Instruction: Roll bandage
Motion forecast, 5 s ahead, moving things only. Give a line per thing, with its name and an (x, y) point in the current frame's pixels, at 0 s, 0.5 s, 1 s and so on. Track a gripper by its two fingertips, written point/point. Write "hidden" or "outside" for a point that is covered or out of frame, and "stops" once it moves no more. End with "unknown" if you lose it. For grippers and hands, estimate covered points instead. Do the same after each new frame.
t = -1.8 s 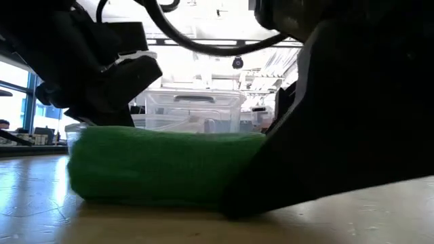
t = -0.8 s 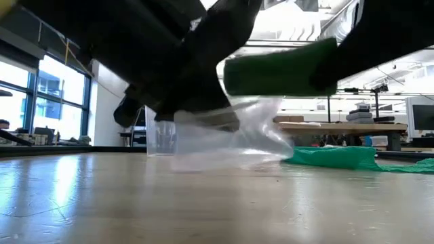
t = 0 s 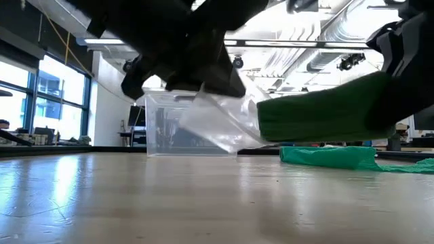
green bandage roll: (325, 112) (298, 98) (284, 96) (272, 89) (267, 58) (266, 26) (321, 53) (313, 99) (302, 118) (311, 121) (318, 123)
clear zip bag: (229, 114) (233, 105) (236, 95) (239, 82) (239, 56) (235, 25) (277, 52) (284, 92) (283, 112) stops
robot's left gripper: (241, 90)/(241, 90) (246, 85)/(246, 85) (251, 76)/(251, 76) (265, 65)/(265, 65) (252, 46)/(252, 46) (288, 4)/(288, 4) (347, 14)/(347, 14) (334, 69)/(339, 60) (324, 116)/(368, 36) (334, 103)/(376, 9) (292, 106)/(331, 65)
robot's right gripper: (366, 127)/(364, 126) (327, 104)/(326, 105) (324, 120)/(325, 120) (289, 102)/(290, 103) (285, 64)/(287, 66) (289, 42)/(290, 44) (365, 55)/(365, 59) (350, 104)/(351, 106) (329, 125)/(330, 126) (352, 129)/(353, 130) (357, 132)/(357, 133)

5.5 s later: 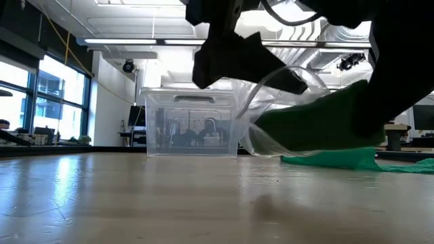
green bandage roll: (319, 125) (322, 125) (324, 126) (321, 130) (317, 135) (309, 138) (286, 129) (260, 116) (233, 102) (208, 100) (194, 118)
clear zip bag: (280, 112) (276, 113) (271, 120) (268, 127) (266, 134) (260, 138) (238, 131) (226, 113) (213, 95) (200, 87) (191, 101)
robot's left gripper: (305, 84)/(358, 15) (319, 40)/(335, 26) (247, 69)/(252, 66) (217, 147)/(220, 152) (201, 118)/(197, 123) (252, 47)/(252, 36) (283, 72)/(295, 90) (263, 77)/(272, 93) (279, 77)/(280, 77) (297, 26)/(297, 26) (240, 8)/(240, 8)
robot's right gripper: (356, 133)/(356, 133) (360, 134)/(360, 135) (360, 134)/(360, 135) (362, 135)/(361, 135) (356, 142)/(355, 143) (355, 143)/(355, 144) (322, 128)/(323, 129) (286, 108)/(287, 110) (260, 96)/(262, 99) (232, 97)/(240, 106) (322, 14)/(295, 47)

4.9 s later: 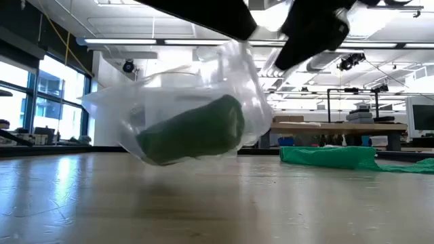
green bandage roll: (192, 132) (201, 62) (216, 55) (224, 53) (283, 37) (364, 68) (347, 159) (347, 159) (354, 154) (365, 145) (391, 67)
clear zip bag: (186, 110) (207, 68) (227, 74) (233, 77) (275, 52) (353, 77) (353, 167) (353, 167) (356, 150) (362, 122) (363, 69)
robot's left gripper: (248, 21)/(248, 21) outside outside outside outside outside outside outside outside outside outside
robot's right gripper: (285, 38)/(279, 68) (363, 117)/(334, 114) (403, 70)/(337, 95) (353, 70)/(330, 83) outside outside (307, 10)/(307, 10) outside outside/(385, 168) (371, 127)/(370, 126) outside

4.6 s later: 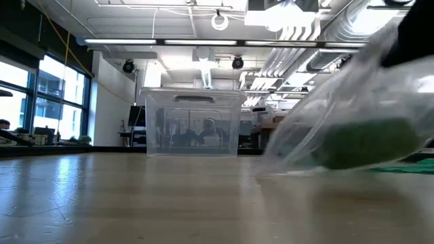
green bandage roll: (367, 144) (397, 47) (390, 34) (357, 45) (324, 39) (299, 66) (312, 76) (319, 76) (312, 77) (306, 80) (317, 85)
clear zip bag: (363, 117) (363, 58) (353, 51) (330, 49) (318, 47) (302, 66) (304, 75) (305, 76) (302, 76) (300, 77) (304, 83)
robot's right gripper: (373, 69)/(372, 69) outside outside outside (422, 47)/(417, 48) outside/(429, 47) outside outside outside outside outside

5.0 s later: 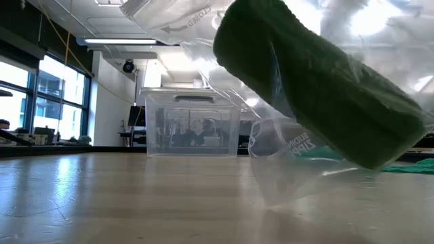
green bandage roll: (317, 85) (309, 82) (316, 81) (310, 79) (310, 77) (310, 76) (304, 80) (318, 78) (355, 67) (371, 54) (373, 46)
clear zip bag: (304, 83) (302, 79) (304, 81) (302, 78) (302, 77) (303, 75) (301, 75) (313, 72) (341, 64) (351, 60) (348, 59)

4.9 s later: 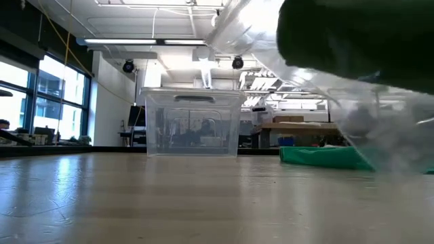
green bandage roll: (373, 42) (372, 61) (371, 77) (368, 78) (364, 79) (362, 79) (362, 77) (365, 74) (373, 69) (357, 77) (138, 110)
clear zip bag: (349, 58) (345, 63) (342, 68) (339, 71) (337, 74) (335, 74) (333, 72) (336, 70) (346, 68) (332, 68) (139, 92)
robot's left gripper: outside outside outside outside outside outside outside outside outside outside (122, 50)/(122, 50)

